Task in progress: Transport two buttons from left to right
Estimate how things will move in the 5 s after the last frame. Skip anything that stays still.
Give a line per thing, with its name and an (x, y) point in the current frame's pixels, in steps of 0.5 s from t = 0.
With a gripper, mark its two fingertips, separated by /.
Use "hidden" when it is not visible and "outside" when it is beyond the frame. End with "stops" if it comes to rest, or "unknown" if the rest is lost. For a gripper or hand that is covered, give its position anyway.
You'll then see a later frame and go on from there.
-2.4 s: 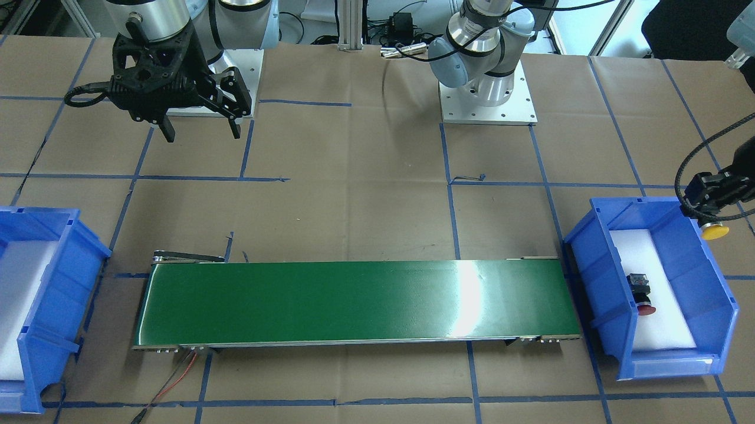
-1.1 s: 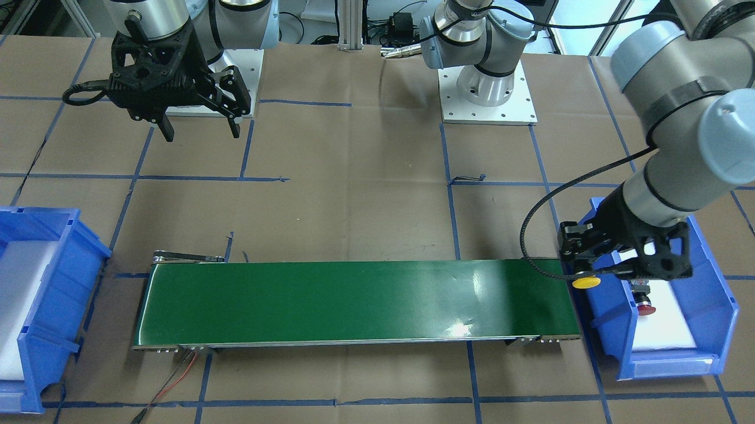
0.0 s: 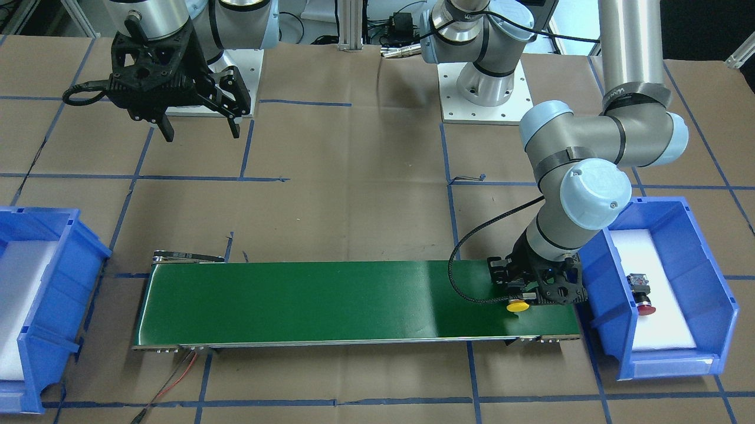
yellow push button: (516, 293) (505, 294) (494, 294) (483, 294) (472, 294) (461, 294) (450, 294) (438, 295) (426, 296) (415, 296) (403, 296)
robot's left gripper: (519, 283)/(500, 284) (532, 286)/(502, 287) (584, 260)/(534, 264) (624, 231)/(571, 235) (695, 226)/(645, 231) (725, 223)/(678, 226) (714, 237)/(669, 238) (698, 256)/(655, 257) (674, 276)/(634, 276) (660, 285)/(621, 285) (656, 286)/(619, 287)

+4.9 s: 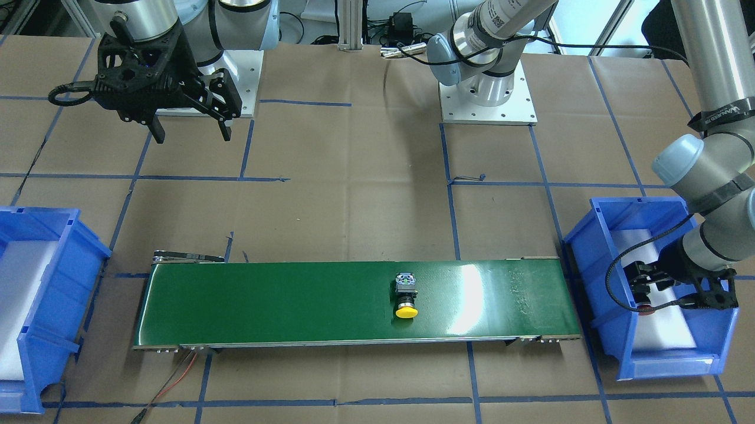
yellow push button: (406, 296) (393, 296) (380, 296) (368, 296) (355, 296) (342, 297) (330, 297) (317, 297) (305, 297) (293, 297) (280, 298)
red push button: (641, 294) (653, 294) (663, 294) (645, 281) (626, 269) (607, 256) (580, 272) (552, 289) (532, 298) (521, 299) (510, 299)
robot's left gripper: (656, 286)/(619, 286) (647, 290)/(629, 290) (665, 287)/(647, 287) (688, 249)/(668, 249) (673, 235)/(652, 235) (615, 244)/(593, 244) (578, 252)/(557, 252) (558, 274)/(538, 275) (539, 289)/(519, 290) (562, 286)/(516, 287) (576, 247)/(525, 248)
robot's right gripper: (227, 140)/(167, 142) (227, 139)/(167, 142) (225, 138)/(163, 141) (226, 145)/(164, 148) (231, 171)/(172, 174) (232, 173)/(173, 176) (232, 173)/(174, 176) (235, 180)/(177, 183) (237, 208)/(180, 211) (239, 253)/(181, 256) (244, 278)/(190, 280)

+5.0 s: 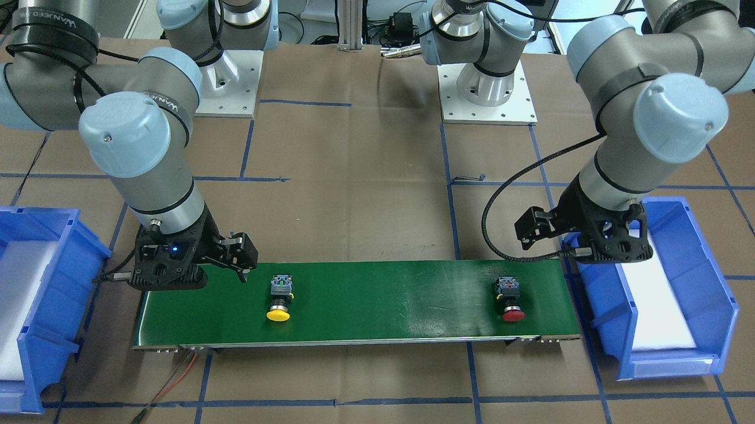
yellow push button: (280, 298) (268, 299) (255, 299) (244, 300) (214, 299) (172, 297) hidden hidden hidden hidden (26, 264)
red push button: (510, 299) (498, 299) (485, 299) (474, 299) (464, 300) (453, 300) (442, 300) (432, 300) (420, 301) (409, 301) (398, 302)
robot's left gripper: (576, 243)/(525, 244) (562, 183)/(509, 184) (553, 172)/(500, 173) (544, 176)/(491, 178) (541, 178)/(487, 177) (548, 177)/(494, 173) stops
robot's right gripper: (245, 278)/(191, 280) (256, 281)/(204, 284) (265, 294)/(216, 295) (267, 297)/(220, 298) (255, 298)/(227, 299) (215, 303)/(193, 302) (92, 270)/(65, 270) (17, 256)/outside (20, 257)/outside (34, 262)/(11, 266) (50, 267)/(29, 271)

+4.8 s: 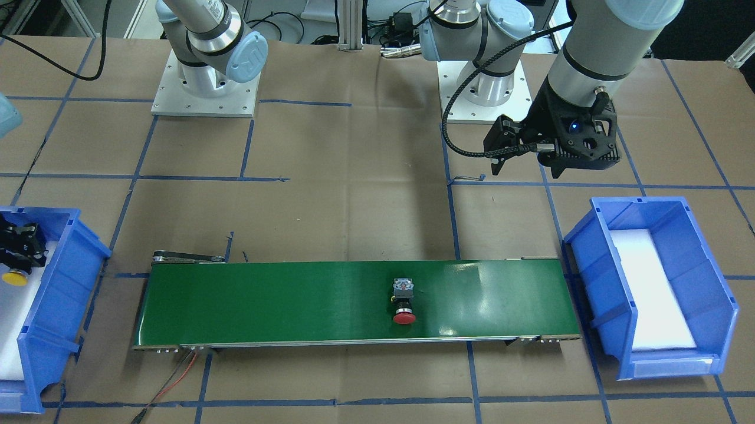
red push button: (403, 302) (392, 302) (380, 302) (368, 303) (355, 303) (342, 303) (330, 303) (317, 304) (305, 304) (292, 304) (279, 304)
robot's right gripper: (42, 265)/(21, 269) (54, 265)/(34, 269) (53, 265)/(25, 270) (31, 262)/outside (14, 227)/outside (53, 200)/outside (136, 194)/(80, 185) (188, 191)/(131, 180) (196, 220)/(140, 210) (213, 242)/(160, 233) (227, 248)/(176, 241)

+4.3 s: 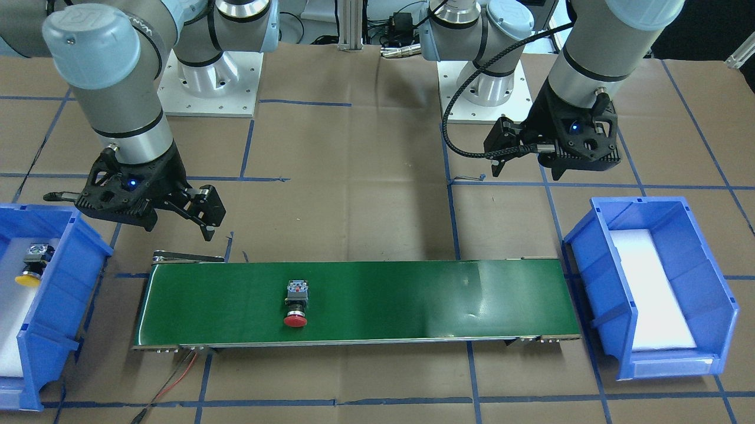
red push button: (296, 304) (283, 304) (271, 304) (258, 304) (245, 305) (233, 306) (198, 307) (153, 308) (109, 308) hidden hidden
robot's right gripper: (209, 236)/(155, 228) (220, 245)/(168, 238) (235, 254)/(186, 248) (241, 276)/(192, 271) (255, 291)/(207, 286) (259, 296)/(213, 291) (251, 297)/(220, 295) (229, 300)/(206, 299) (150, 291)/(123, 291) (15, 280)/outside outside

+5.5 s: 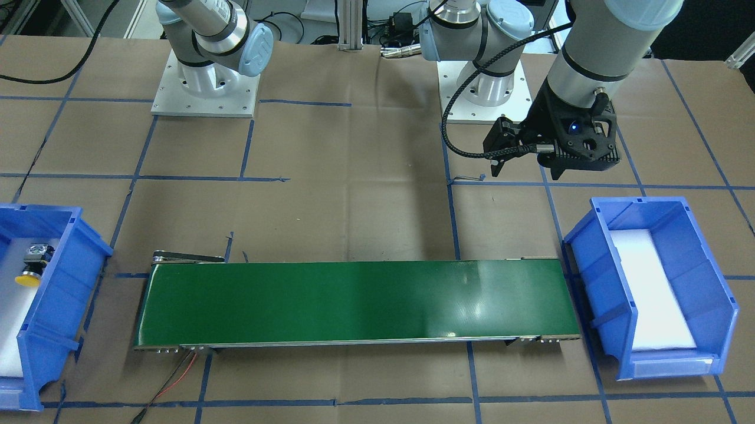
robot's right gripper: outside outside (18, 317)/outside (25, 322)/(1, 327) (32, 318)/outside (12, 298)/outside (6, 239)/outside (127, 183)/(61, 176) (198, 166)/(138, 159) (212, 166)/(152, 161) (212, 166)/(152, 162)

